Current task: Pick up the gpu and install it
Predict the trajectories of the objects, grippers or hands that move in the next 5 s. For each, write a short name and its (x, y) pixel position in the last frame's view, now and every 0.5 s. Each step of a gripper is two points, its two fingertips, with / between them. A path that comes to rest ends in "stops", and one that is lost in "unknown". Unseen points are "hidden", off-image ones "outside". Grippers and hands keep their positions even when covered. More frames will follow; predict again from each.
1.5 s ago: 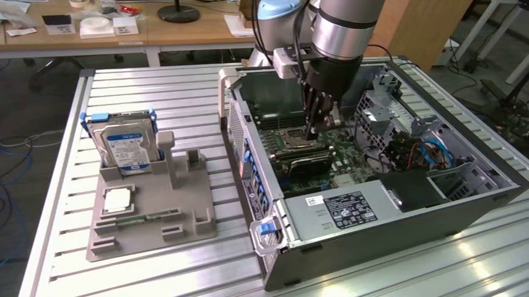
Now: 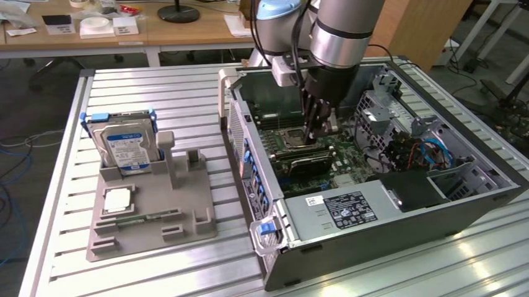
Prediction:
gripper: (308, 142)/(308, 142) (307, 144)/(308, 145) (307, 147)/(307, 147) (306, 147)/(307, 148) (306, 148)/(306, 148) (305, 150)/(305, 150) stops

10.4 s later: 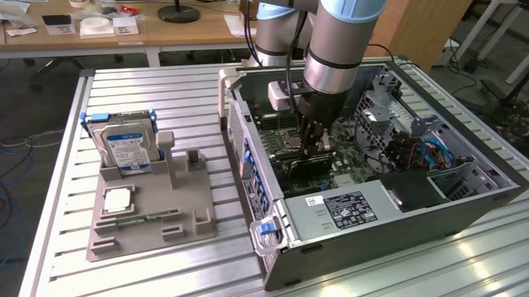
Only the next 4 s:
gripper: (303, 157)/(304, 158) (303, 157)/(303, 158) (303, 157)/(303, 158) (304, 155)/(304, 155) (306, 149)/(306, 150) (308, 143)/(308, 143) (309, 138)/(310, 139) (310, 135)/(311, 135) (311, 134)/(311, 135)

